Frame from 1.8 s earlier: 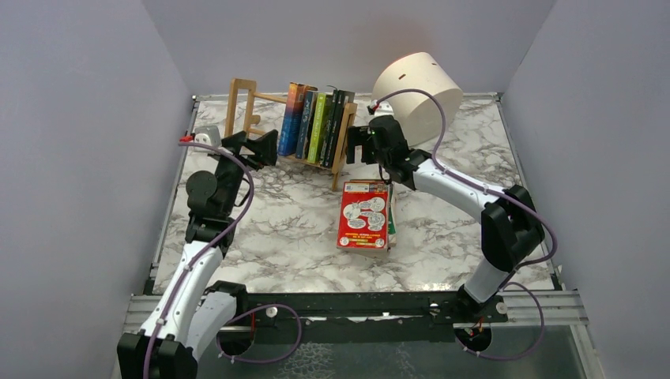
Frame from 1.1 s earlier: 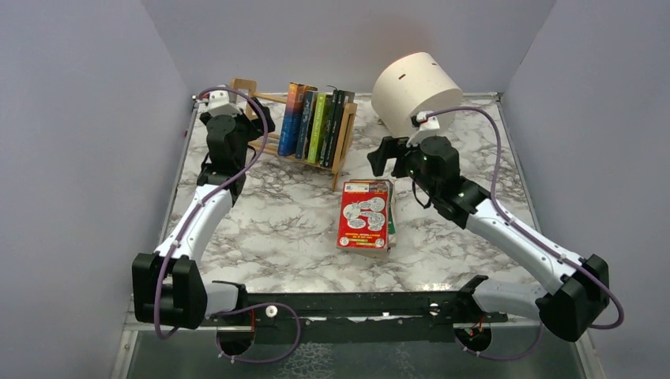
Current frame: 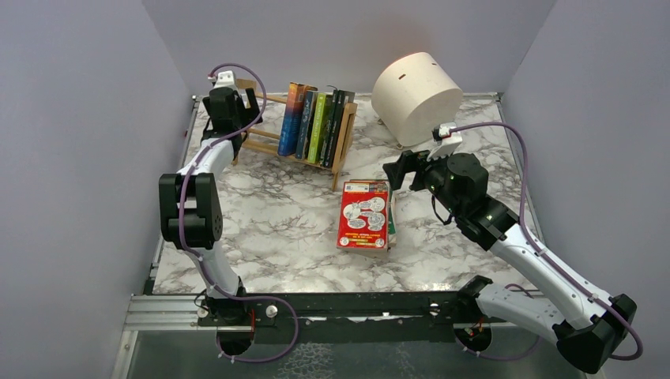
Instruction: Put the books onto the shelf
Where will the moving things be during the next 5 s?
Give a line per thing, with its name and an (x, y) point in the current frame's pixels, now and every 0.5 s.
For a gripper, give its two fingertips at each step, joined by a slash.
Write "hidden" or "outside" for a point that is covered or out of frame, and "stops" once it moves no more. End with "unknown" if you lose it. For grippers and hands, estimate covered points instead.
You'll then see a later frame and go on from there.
robot's left gripper: (225, 114)/(253, 109) (229, 113)/(240, 110) (232, 115)/(239, 114) (234, 125)/(241, 123) (226, 138)/(246, 128) (240, 138)/(259, 130) (298, 190)/(316, 189) (314, 212)/(334, 211) (321, 214)/(341, 213) (318, 213)/(339, 211) (327, 215)/(348, 214)
robot's right gripper: (385, 164)/(416, 158) (386, 165)/(417, 159) (386, 166)/(417, 159) (386, 167)/(417, 160) (386, 167)/(417, 160) (392, 189)/(423, 185) (394, 209)/(424, 206) (392, 215)/(422, 212) stops

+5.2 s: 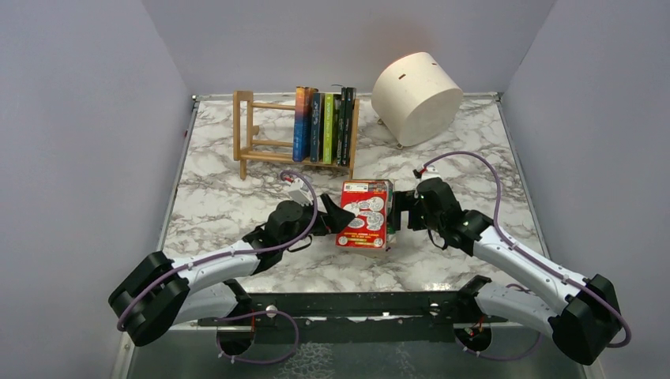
red book: (362, 215) (359, 215) (359, 213) (358, 212) (357, 209) (356, 203) (354, 197) (329, 172) (269, 115) (267, 108) (279, 114)
robot's left gripper: (334, 215)/(353, 214) (340, 213)/(357, 211) (345, 214)/(360, 212) (345, 210)/(359, 208) (348, 210)/(359, 208) (353, 210)/(359, 209) (355, 209)/(357, 209) (332, 166)/(336, 166) (265, 128)/(271, 128) (261, 119)/(266, 119) (273, 120)/(277, 120)

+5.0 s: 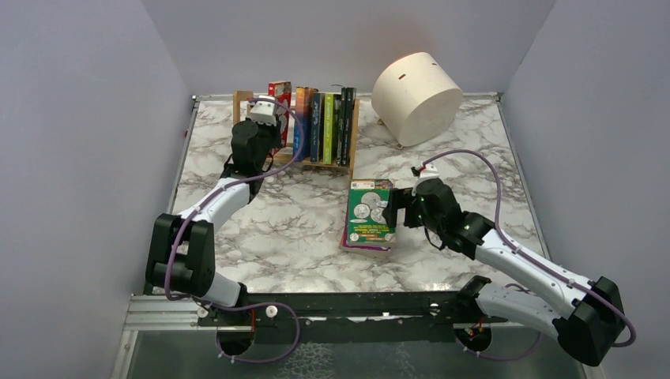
red book: (280, 114) (283, 118) (284, 120) (286, 123) (287, 123) stops
robot's left gripper: (273, 119)/(277, 120) (278, 122)/(282, 122) (281, 122)/(285, 122) (285, 125)/(289, 125) (287, 125)/(291, 125) (289, 124)/(293, 124) (286, 123)/(297, 124) (272, 115)/(285, 115) (303, 149)/(318, 151) (317, 189)/(337, 193) (331, 203)/(350, 206)
robot's right gripper: (384, 212)/(413, 207) (383, 213)/(412, 208) (383, 212)/(412, 208) (384, 212)/(413, 208) (383, 212)/(412, 208) (384, 212)/(413, 208) (384, 212)/(413, 208) (386, 209)/(415, 205) (396, 210)/(428, 210) (404, 211)/(436, 212) (398, 211)/(430, 211)

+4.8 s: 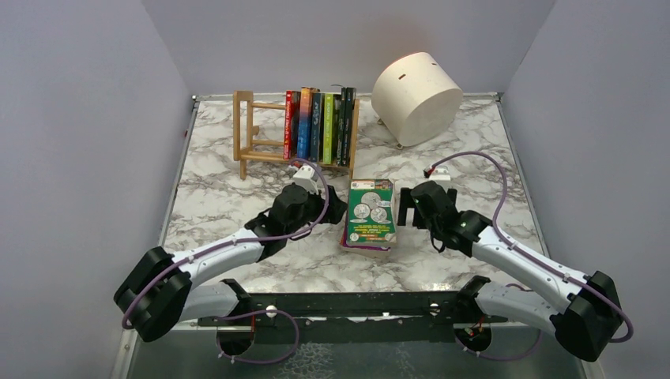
green book with white bubbles: (371, 214) (369, 213) (364, 213) (362, 213) (362, 213) (367, 215) (368, 216) (364, 217) (360, 216) (357, 213) (355, 209)
robot's left gripper: (326, 200)/(346, 204) (335, 204)/(355, 208) (337, 210)/(357, 212) (342, 209)/(359, 211) (343, 213)/(360, 214) (352, 217)/(368, 220) (353, 218)/(369, 221) (349, 219)/(365, 221) (350, 215)/(360, 217) stops
robot's right gripper: (401, 211)/(434, 212) (395, 211)/(426, 210) (389, 210)/(420, 207) (388, 210)/(419, 207) (388, 210)/(419, 207) (390, 210)/(421, 207) (391, 211)/(422, 208) (387, 213)/(417, 209) (381, 214)/(410, 209) stops

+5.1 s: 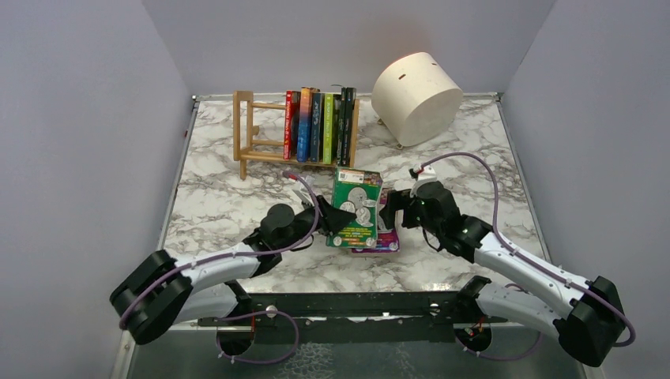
green book with white bubbles: (354, 208) (312, 143) (252, 100) (257, 106) (269, 116) (274, 119) stops
robot's left gripper: (352, 212)/(355, 213) (308, 150)/(315, 151) (242, 112)/(250, 111) (253, 115)/(259, 116) (265, 119)/(271, 119) (270, 122)/(276, 123) (273, 122)/(278, 123) (272, 115)/(281, 116) (261, 110)/(275, 109) (269, 122)/(286, 121) (303, 184)/(325, 186)
robot's right gripper: (381, 211)/(409, 205) (383, 211)/(411, 205) (383, 211)/(411, 205) (382, 213)/(411, 207) (382, 215)/(410, 208) (382, 215)/(410, 209) (382, 215)/(411, 209) (382, 215)/(410, 209) (382, 214)/(411, 208) (392, 212)/(424, 209) (402, 214)/(435, 216)

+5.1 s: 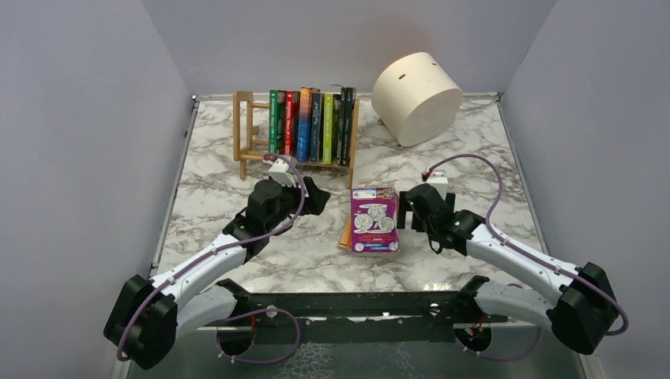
purple book: (374, 221) (372, 221) (368, 221) (365, 222) (363, 221) (362, 220) (362, 218) (357, 212) (318, 151) (266, 94) (250, 94)
robot's left gripper: (307, 190)/(329, 193) (329, 212)/(349, 215) (342, 217)/(360, 219) (347, 220)/(363, 222) (345, 221)/(360, 223) (351, 224)/(365, 227) (362, 222)/(366, 222) (360, 222)/(364, 223) (318, 155)/(324, 158) (245, 101)/(253, 101) (248, 105)/(255, 106)
robot's right gripper: (402, 215)/(434, 217) (396, 216)/(428, 216) (390, 215)/(422, 214) (388, 216)/(418, 214) stops

